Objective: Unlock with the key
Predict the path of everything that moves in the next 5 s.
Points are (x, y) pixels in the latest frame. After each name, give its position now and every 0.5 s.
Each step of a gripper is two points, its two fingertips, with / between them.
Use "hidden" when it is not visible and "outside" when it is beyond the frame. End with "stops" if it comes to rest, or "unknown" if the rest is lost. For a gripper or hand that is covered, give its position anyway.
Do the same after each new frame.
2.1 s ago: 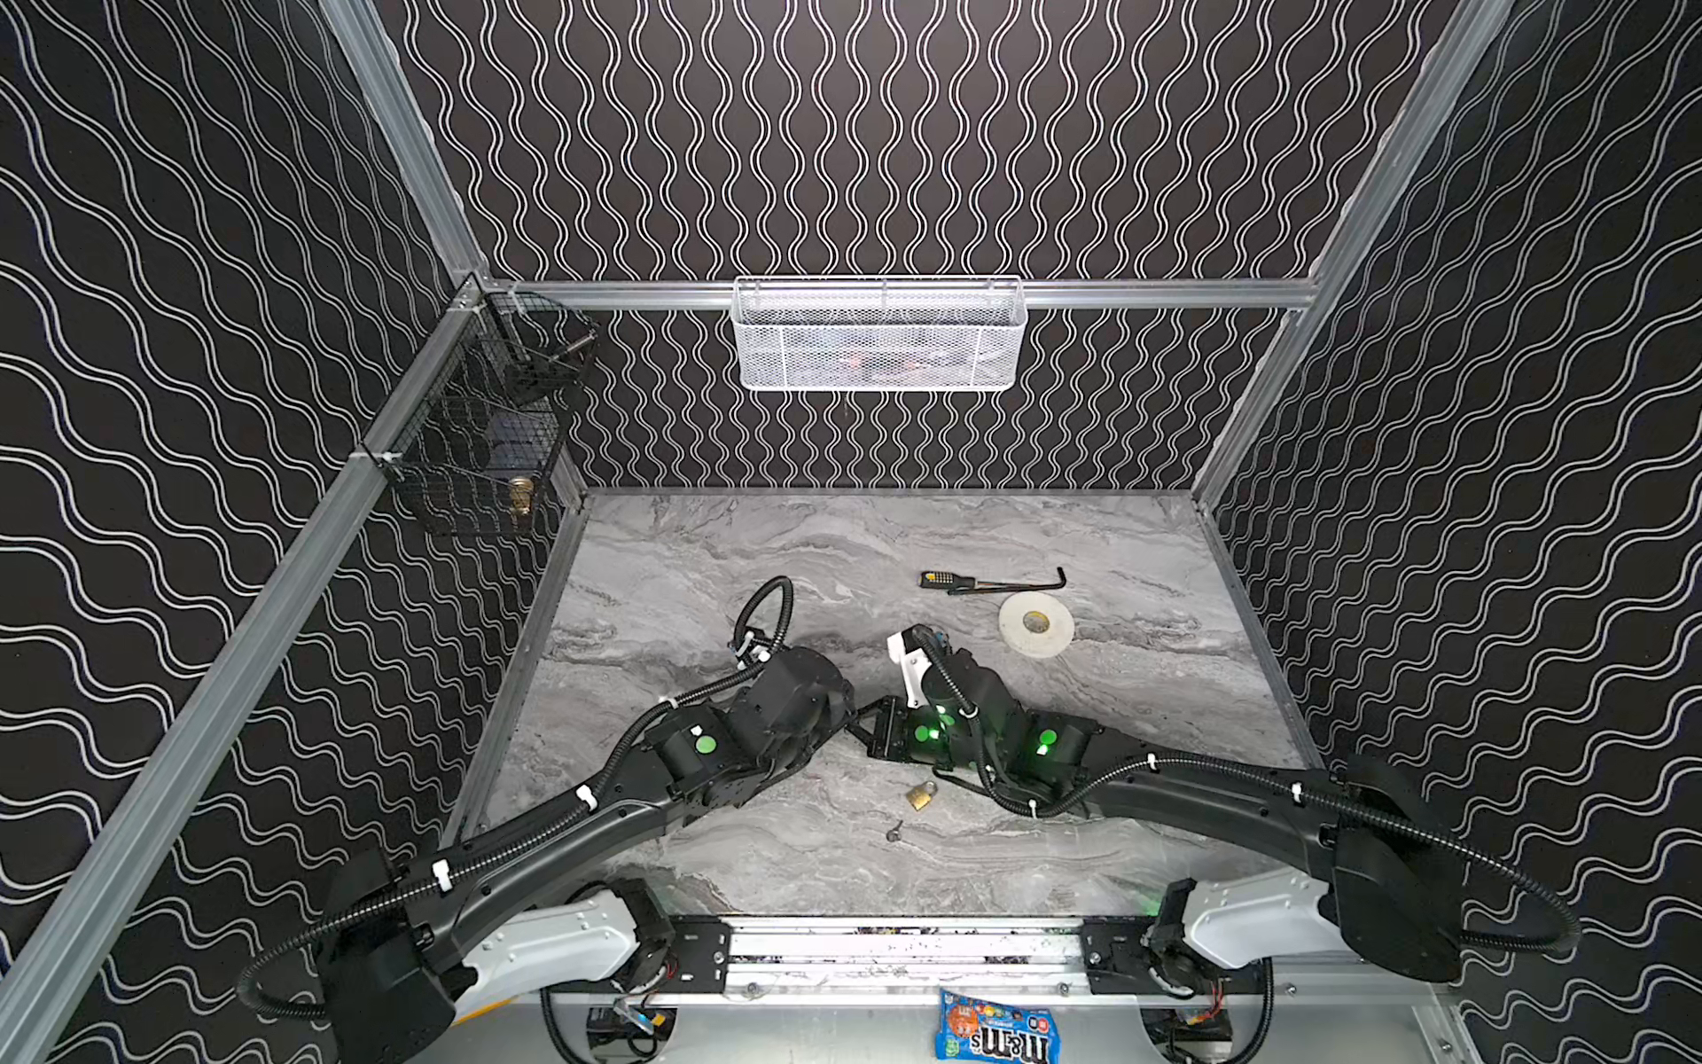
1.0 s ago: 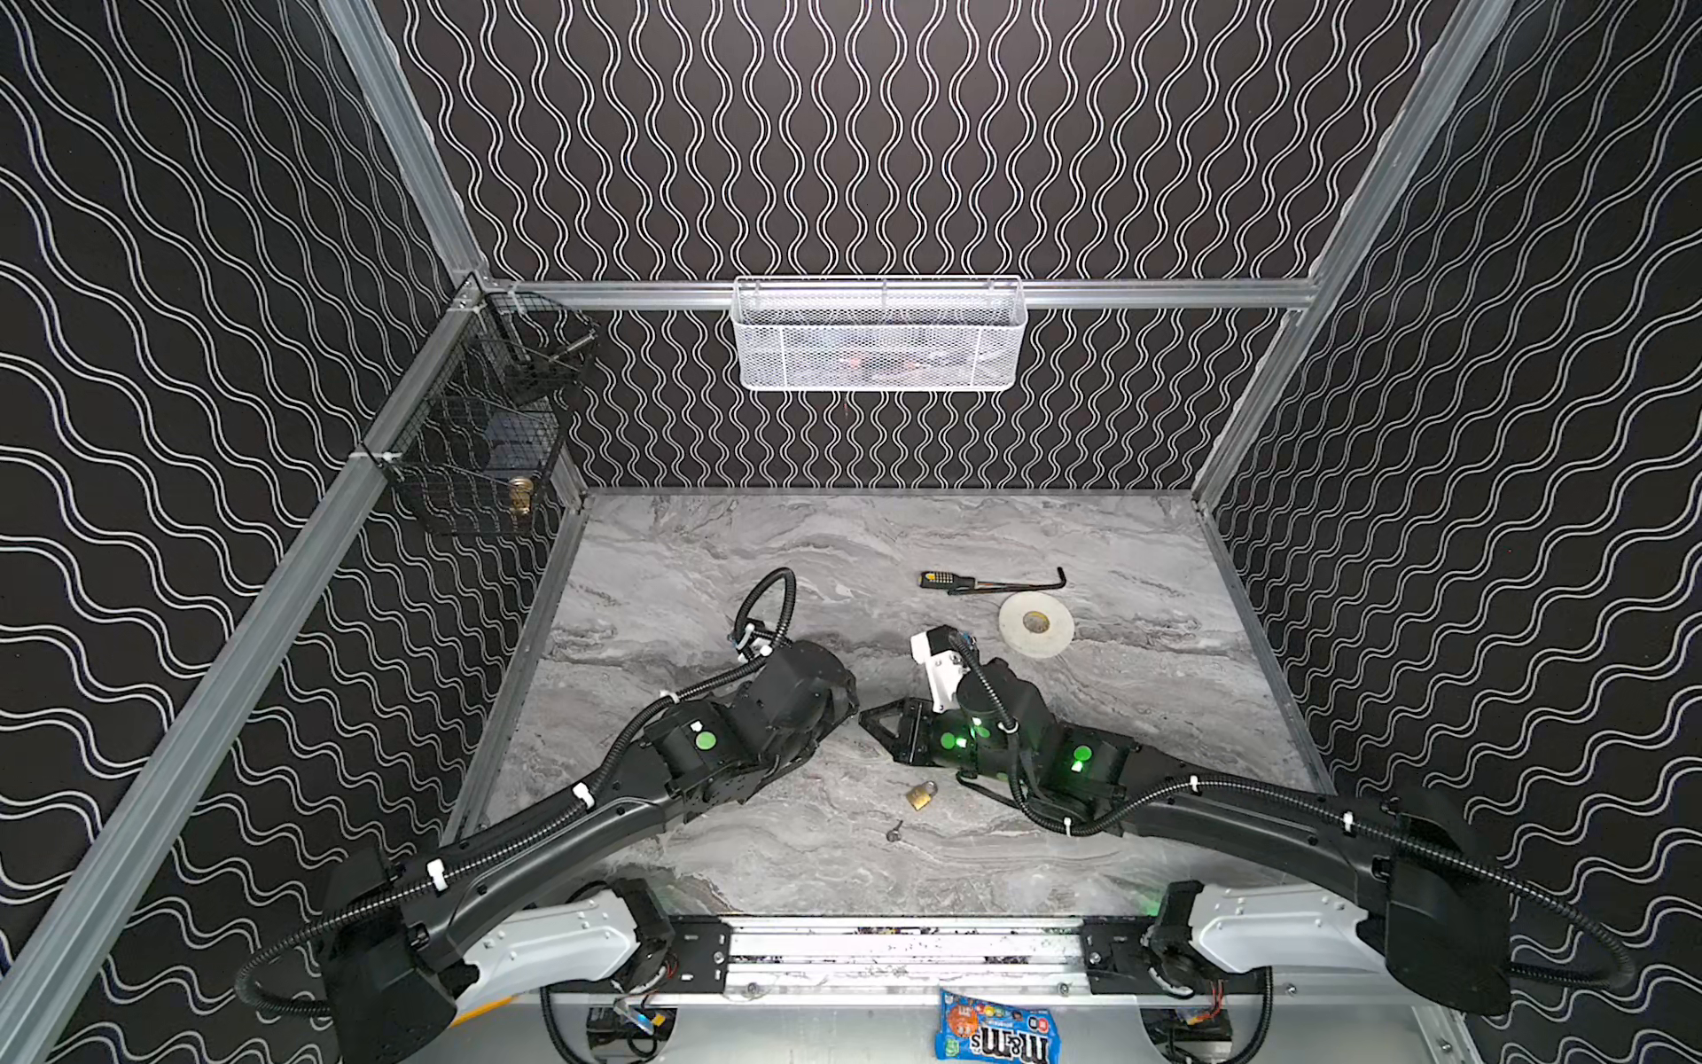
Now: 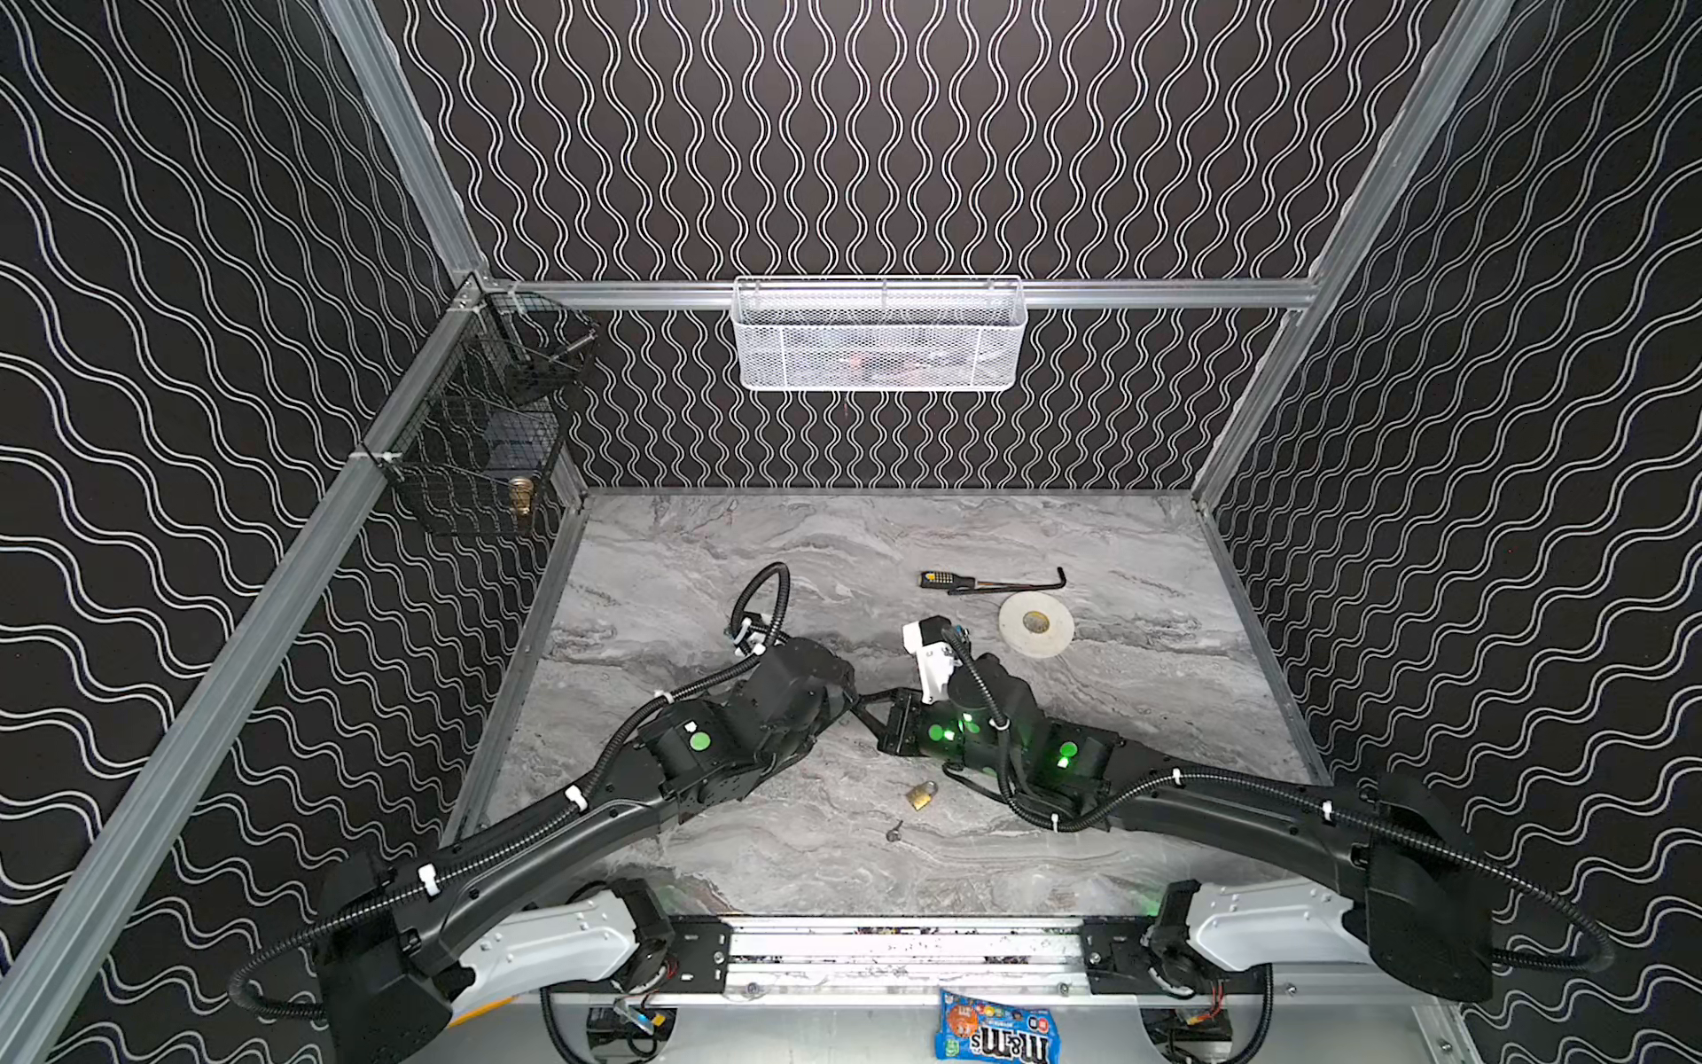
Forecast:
blue padlock: hidden hidden hidden (848, 667) (845, 665) (845, 664) (849, 662) (850, 661) (851, 660) (839, 650) (825, 638)
left gripper: (832, 673)/(854, 692) (834, 669)/(856, 688) (836, 665)/(857, 684) (837, 662)/(859, 680) (834, 660)/(858, 676) (833, 661)/(859, 675) (838, 659)/(865, 673) (839, 658)/(866, 672) (840, 657)/(867, 671) (829, 651)/(856, 659) (814, 643)/(843, 644)

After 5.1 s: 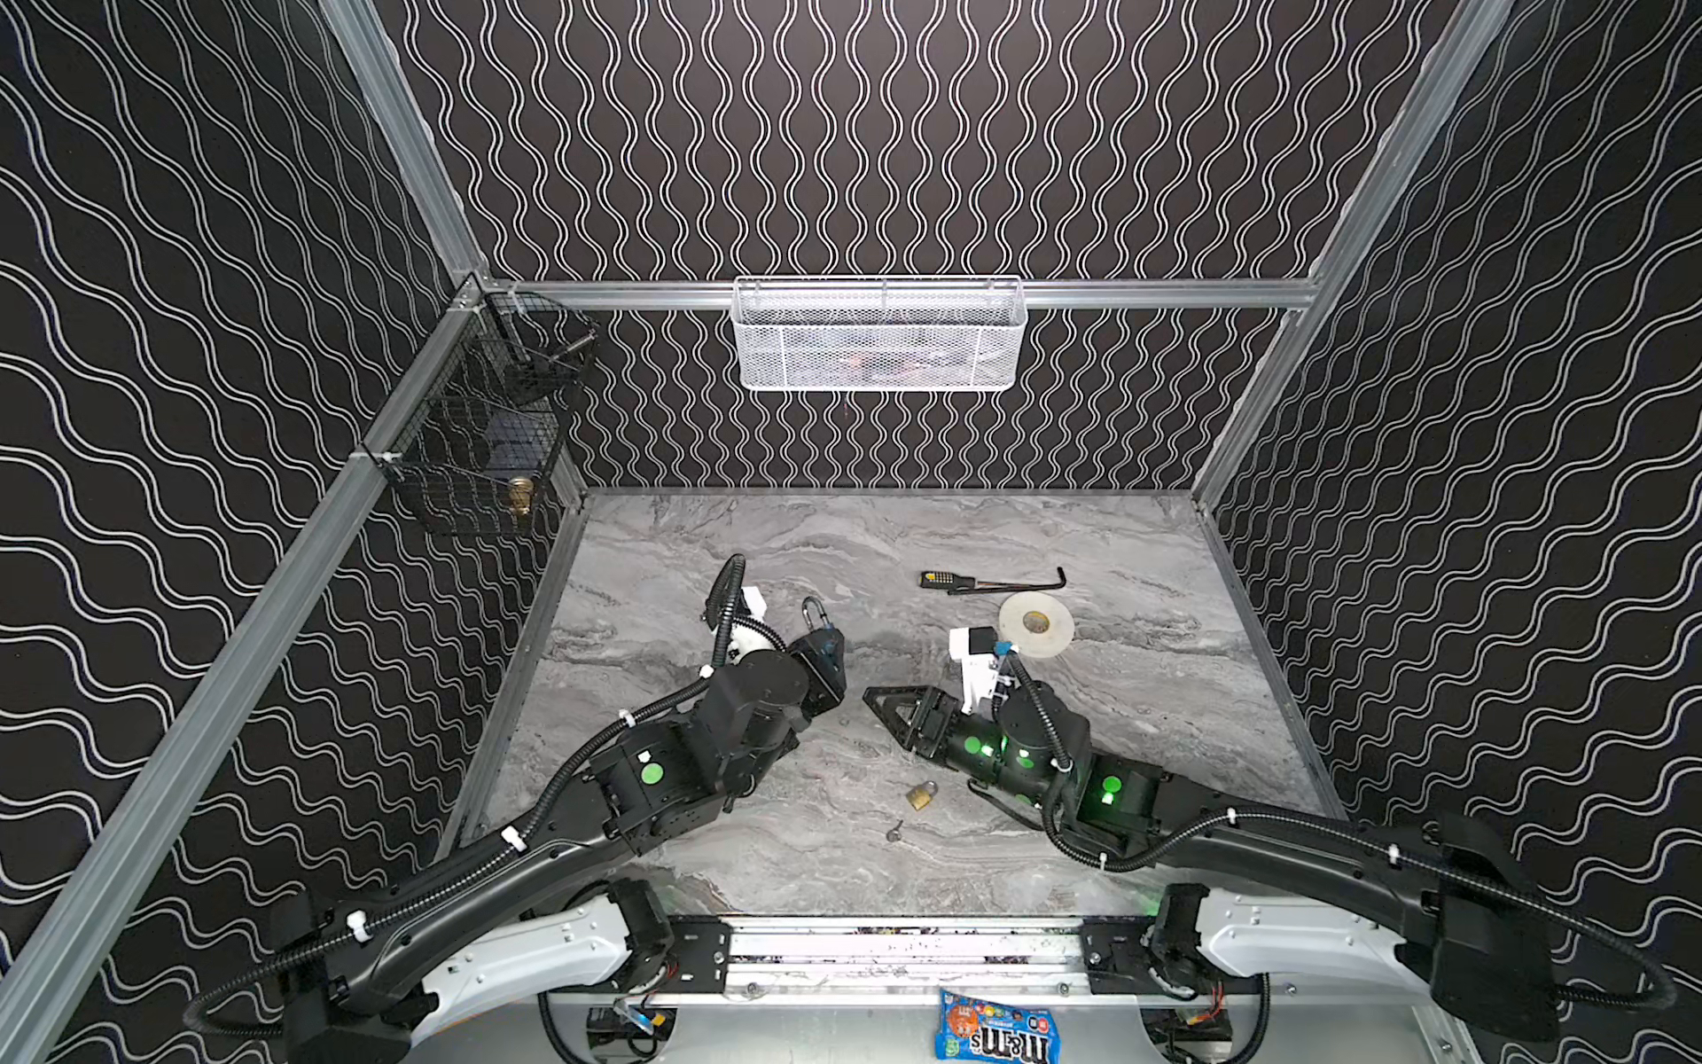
blue padlock: (822, 636) (818, 662) (835, 697) (836, 697) (837, 697) (839, 696) (840, 694) (841, 696) (843, 700) hidden hidden
left gripper: (811, 641)/(840, 641) (804, 666)/(834, 673) (819, 694)/(846, 713) (820, 694)/(847, 713) (821, 694)/(848, 713) (823, 693)/(851, 712) (824, 692)/(852, 710) (824, 693)/(851, 712) (824, 694)/(851, 716) (826, 726)/(850, 746) (827, 757)/(849, 776)
right gripper: (864, 689)/(864, 700) (853, 678)/(855, 688) (830, 668)/(835, 678) (842, 667)/(847, 677) (854, 665)/(859, 676) (860, 660)/(866, 670) (855, 647)/(861, 658) (857, 649)/(863, 659) (859, 657)/(864, 668) (894, 682)/(897, 693) (929, 708)/(930, 718)

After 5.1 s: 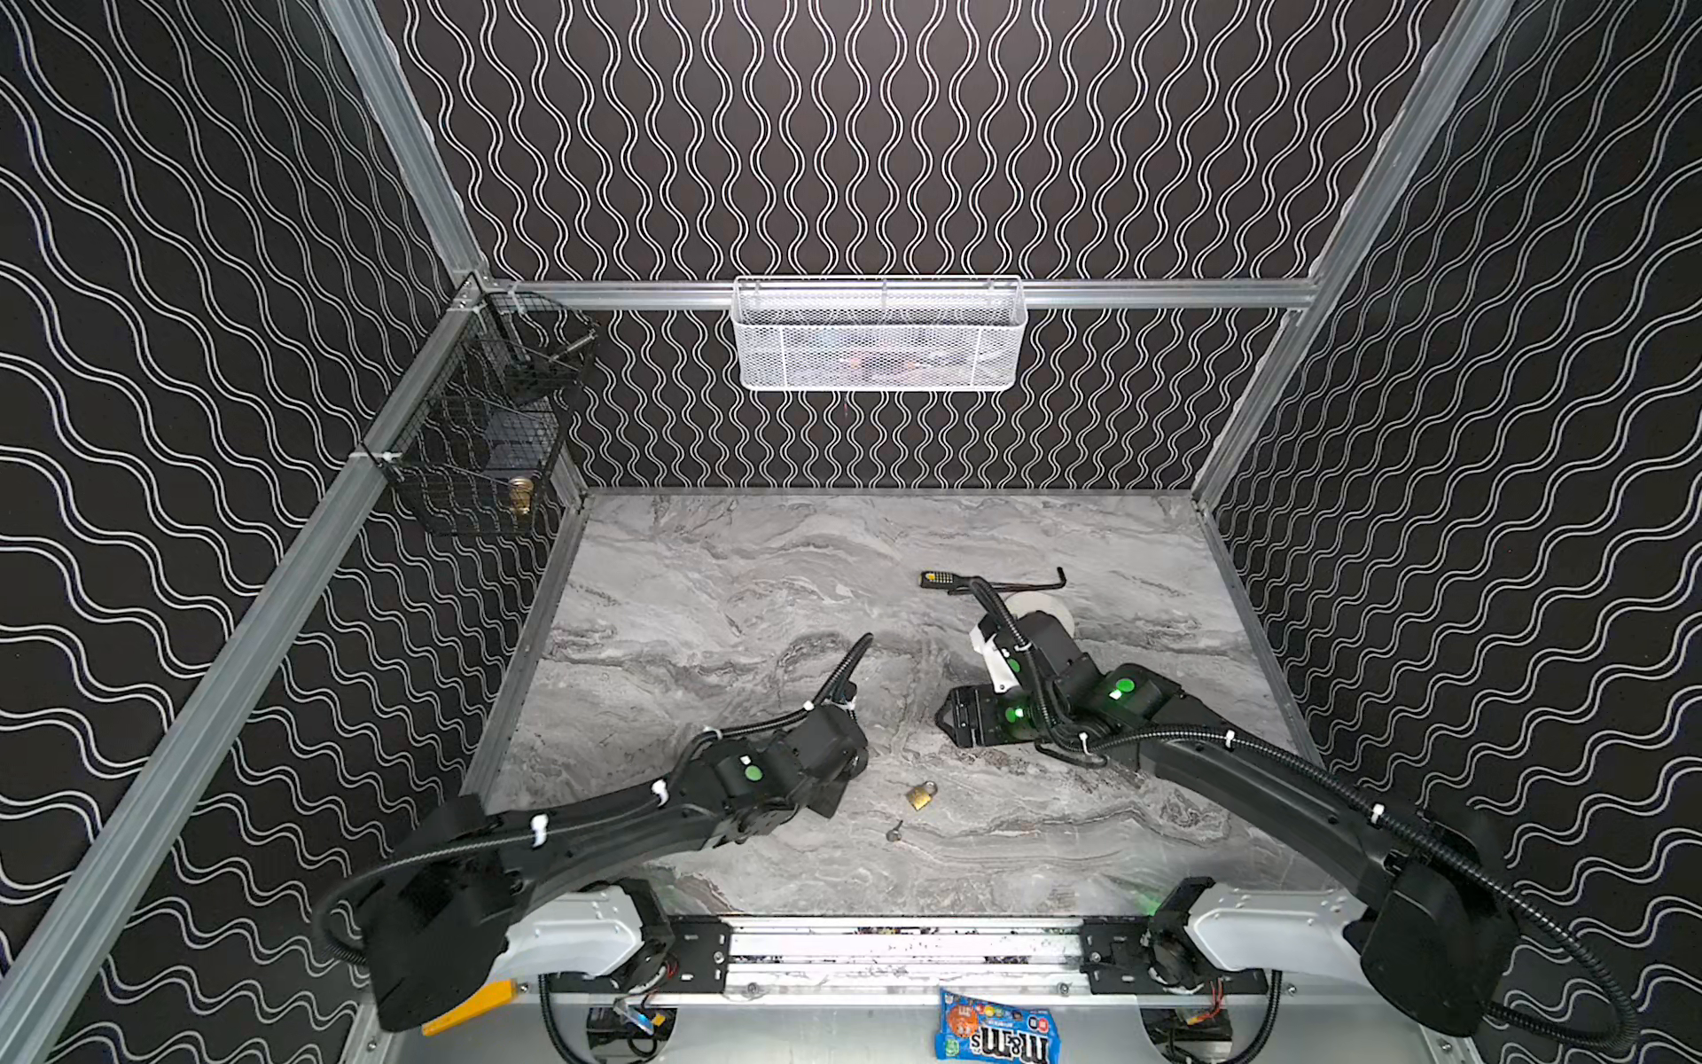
left gripper: (827, 763)/(848, 782) (821, 771)/(842, 792) (817, 771)/(838, 793) (826, 758)/(840, 786) (832, 744)/(837, 782) (818, 742)/(812, 792) (810, 750)/(802, 798) (808, 750)/(800, 798) (808, 748)/(800, 796) (820, 728)/(808, 776) (849, 717)/(830, 760)
right gripper: (936, 713)/(936, 724) (932, 725)/(934, 736) (929, 728)/(931, 739) (917, 743)/(920, 754) (904, 773)/(908, 786) (890, 833)/(904, 858) (884, 835)/(900, 865) (880, 839)/(898, 871) (880, 839)/(897, 869) (890, 834)/(904, 853) (912, 828)/(932, 844)

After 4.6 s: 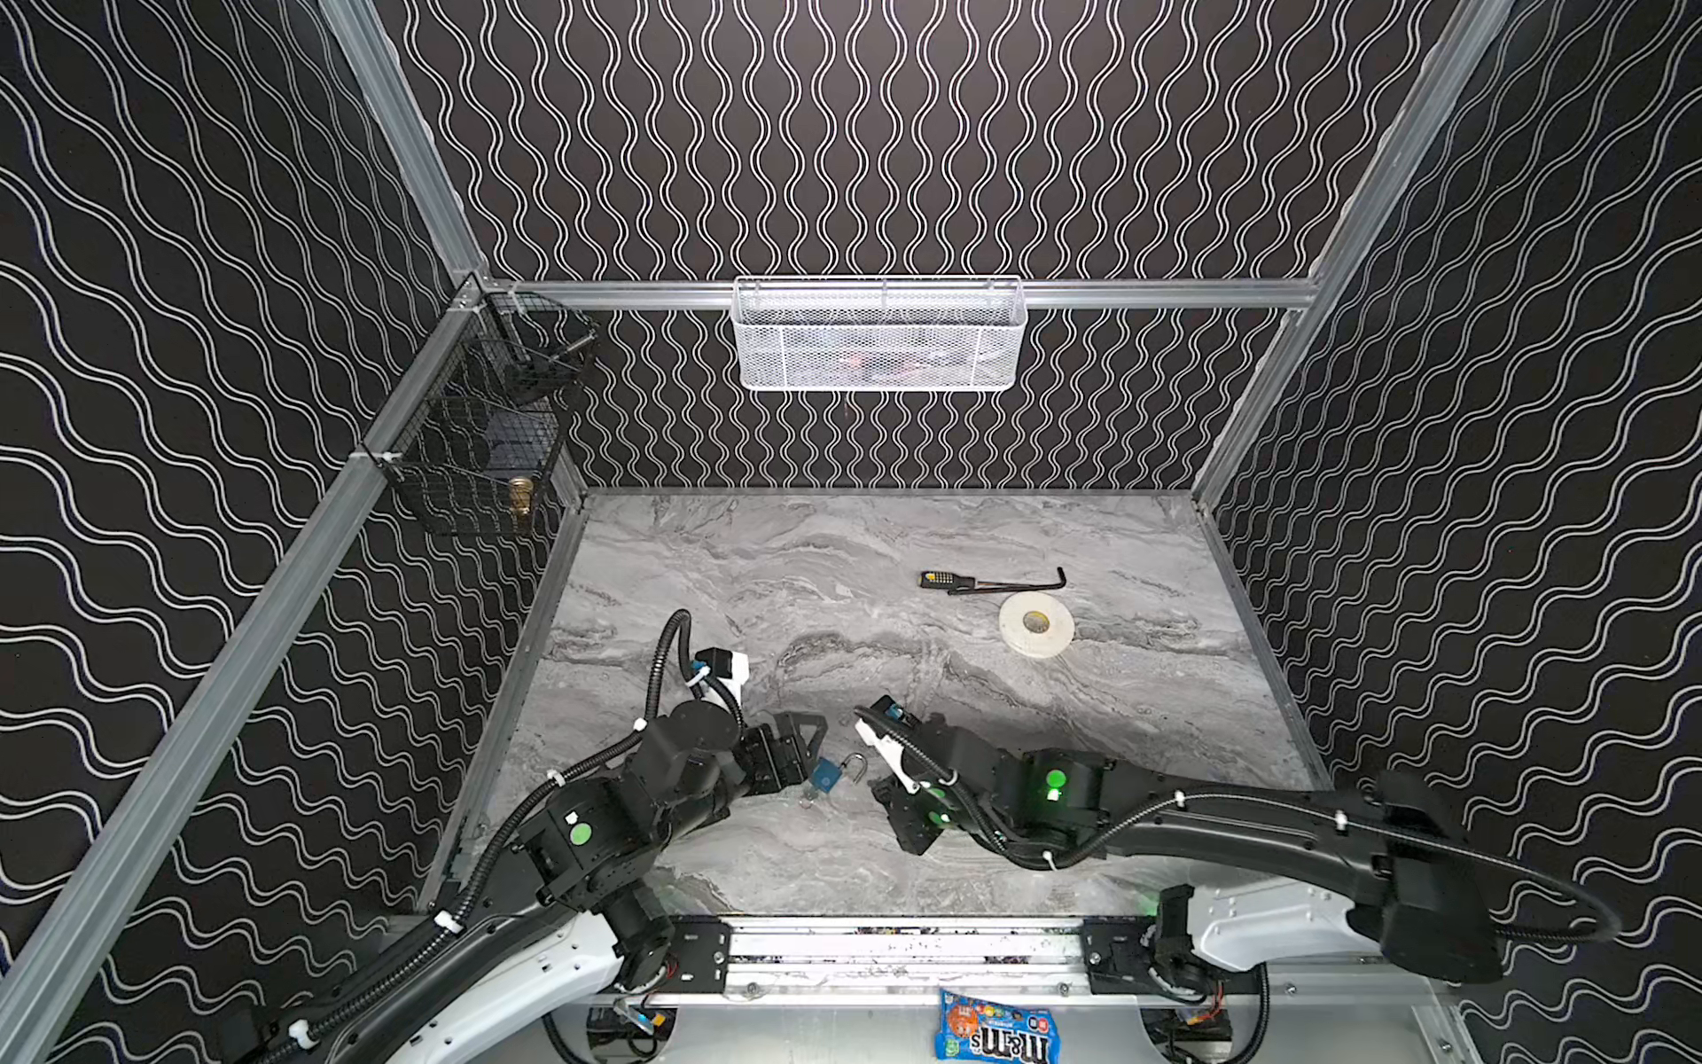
small silver key: hidden hidden hidden hidden hidden hidden (878, 753) (884, 696) (880, 667) (876, 657) (878, 653)
left gripper: (824, 721)/(811, 769) (858, 715)/(837, 757) (875, 702)/(862, 739) (882, 702)/(866, 735) (878, 702)/(865, 732) (875, 702)/(862, 727) (868, 668)/(864, 682) (881, 636)/(881, 647) (888, 618)/(888, 631) stops
right gripper: (894, 833)/(907, 849) (918, 827)/(939, 843) (920, 819)/(941, 835) (915, 815)/(939, 831) (912, 812)/(936, 828) (910, 809)/(934, 825) (884, 763)/(892, 772) (888, 697)/(890, 707) (881, 671)/(881, 681) (876, 660)/(876, 671) (880, 654)/(880, 665)

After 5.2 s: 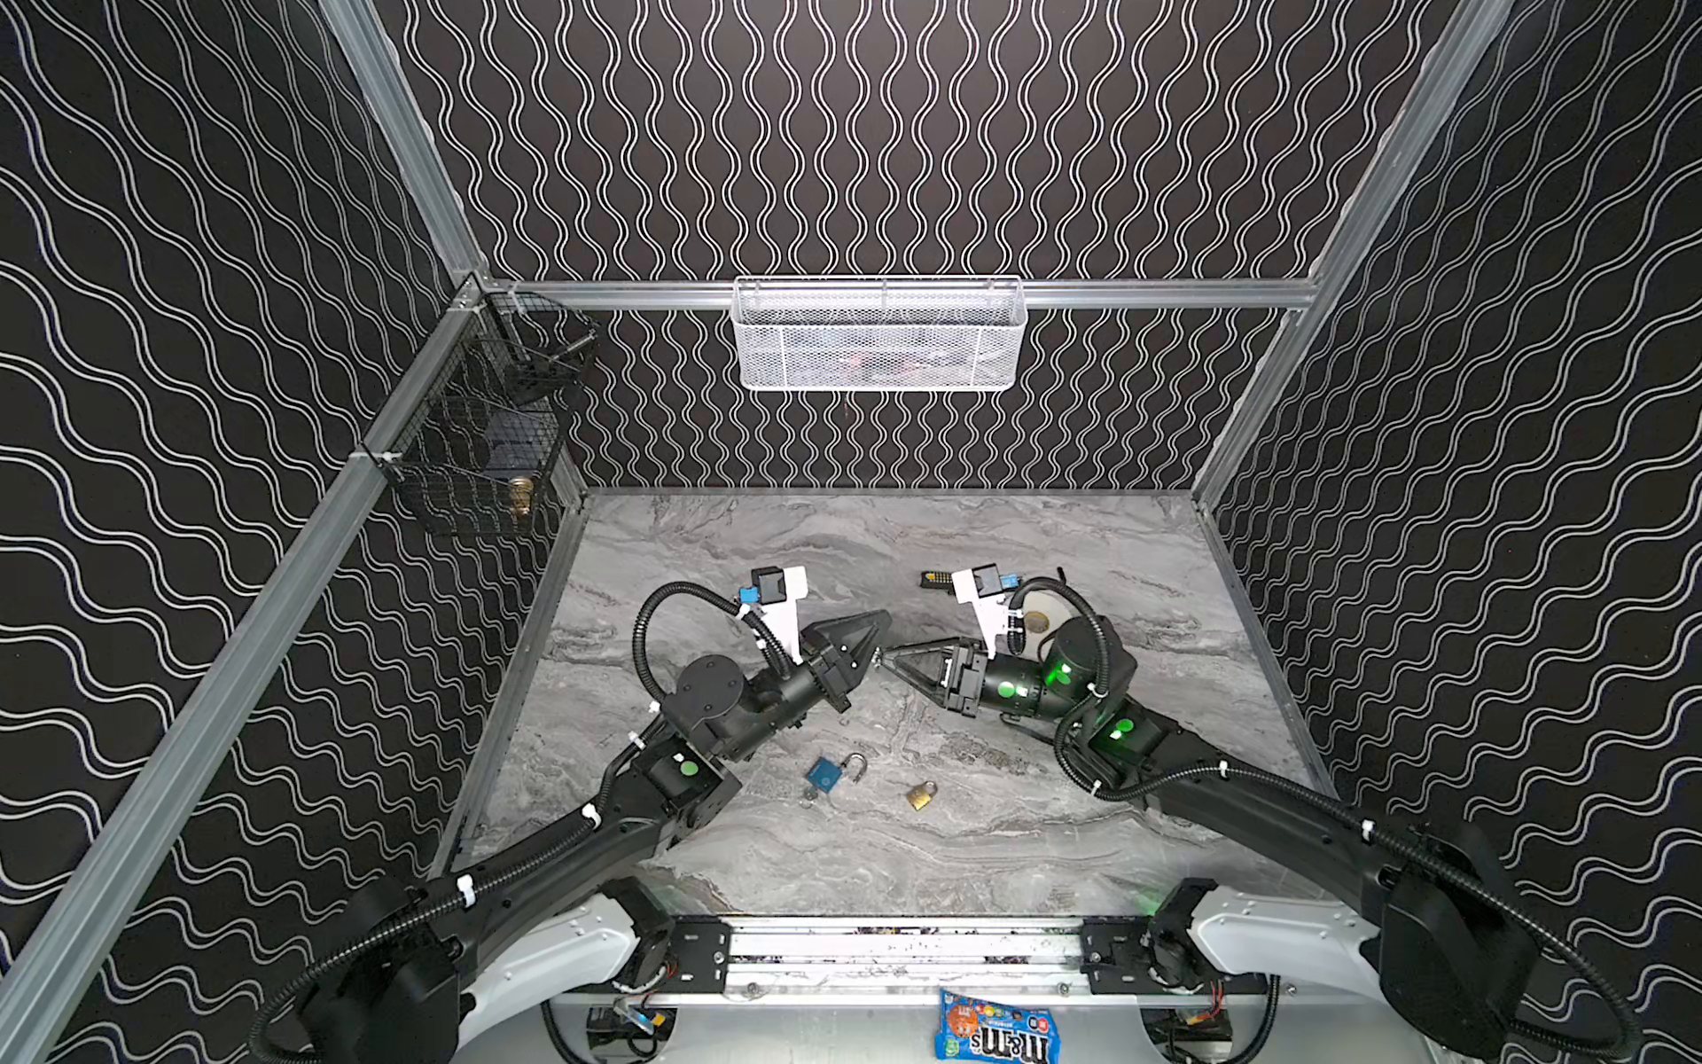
small silver key: (880, 652) (875, 652) (888, 663) (913, 685) hidden hidden hidden hidden hidden hidden hidden
left gripper: (888, 614)/(888, 625) (886, 612)/(886, 625) (871, 614)/(881, 627) (845, 619)/(873, 630) (865, 667)/(896, 676) (893, 731)/(922, 744) (921, 796)/(948, 812) (932, 815)/(958, 831) stops
right gripper: (883, 652)/(883, 662) (875, 652)/(875, 662) (890, 662)/(890, 672) (918, 682)/(918, 690) (946, 723)/(947, 733) (967, 766)/(968, 776) (988, 808)/(990, 819) (993, 808)/(996, 819) stops

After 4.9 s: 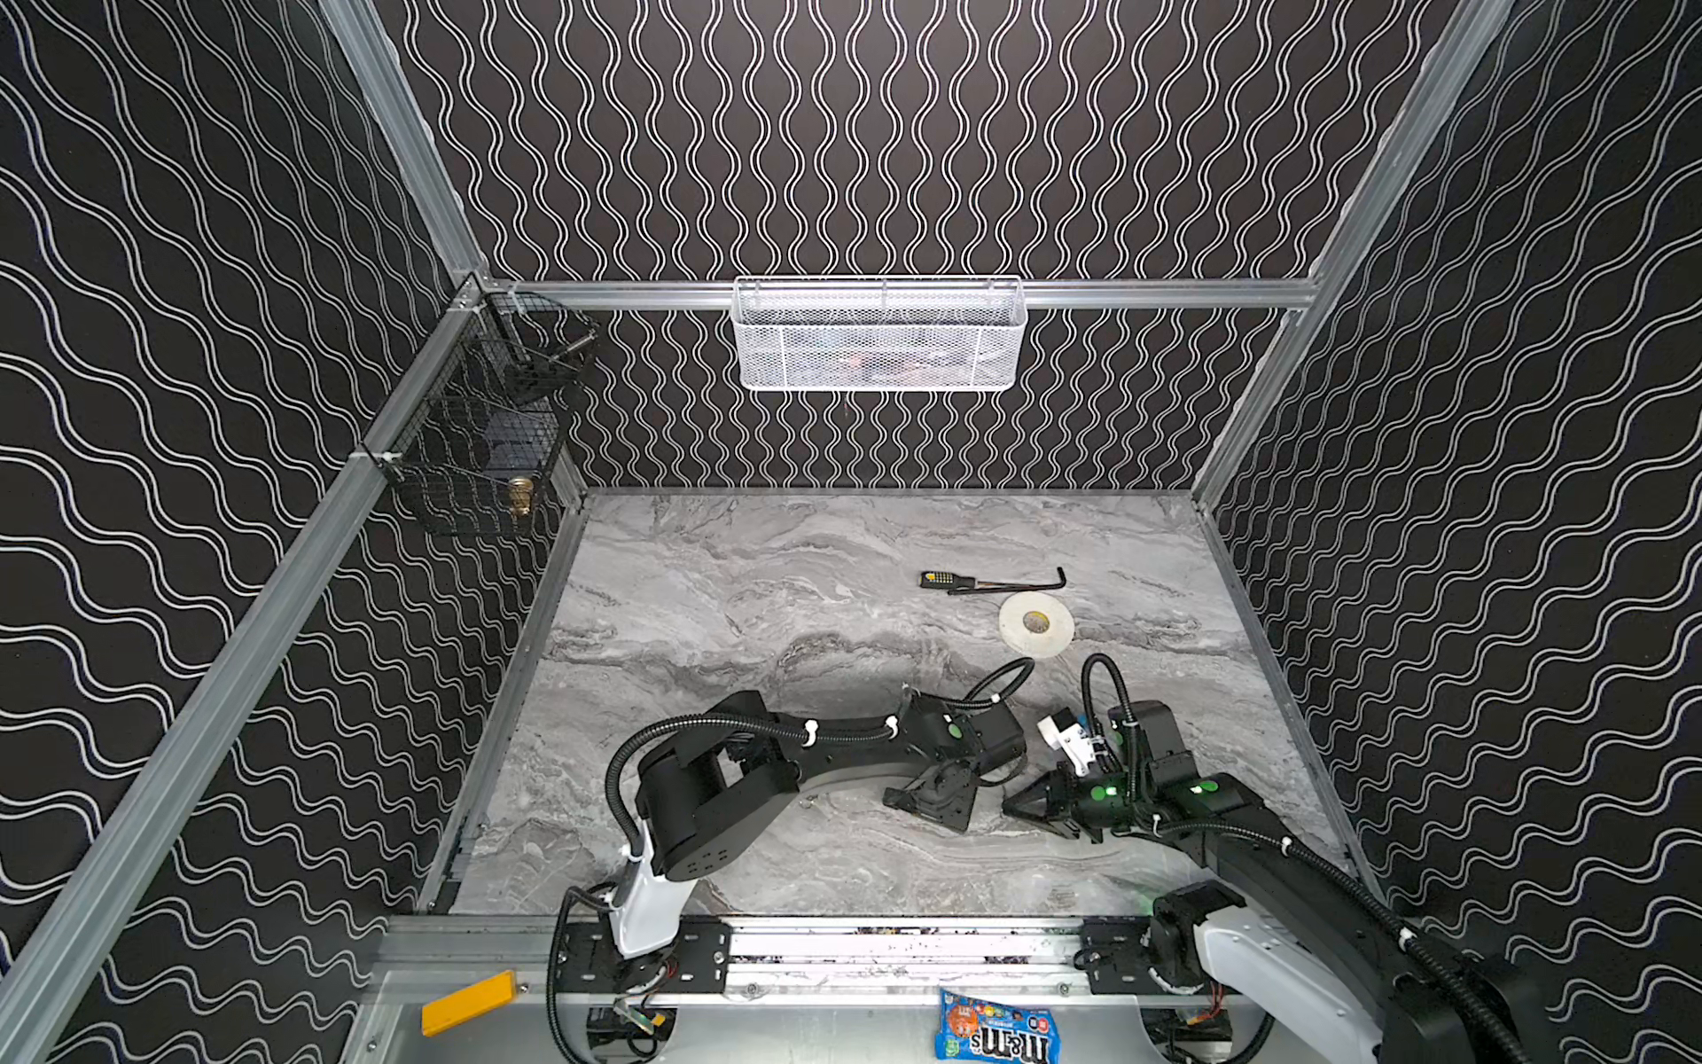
left gripper: (941, 817)/(965, 830) (944, 817)/(968, 827) (947, 814)/(971, 825) (942, 805)/(966, 815) (932, 775)/(955, 784) (915, 758)/(930, 769) (899, 756)/(913, 769) stops
right gripper: (1003, 801)/(1005, 811) (1003, 798)/(1005, 809) (1003, 798)/(1005, 809) (1003, 794)/(1005, 804) (989, 788)/(991, 799) (929, 786)/(929, 796) (906, 765)/(906, 776) (901, 760)/(901, 771) (898, 759)/(898, 770) (902, 757)/(902, 768) (912, 755)/(912, 766)

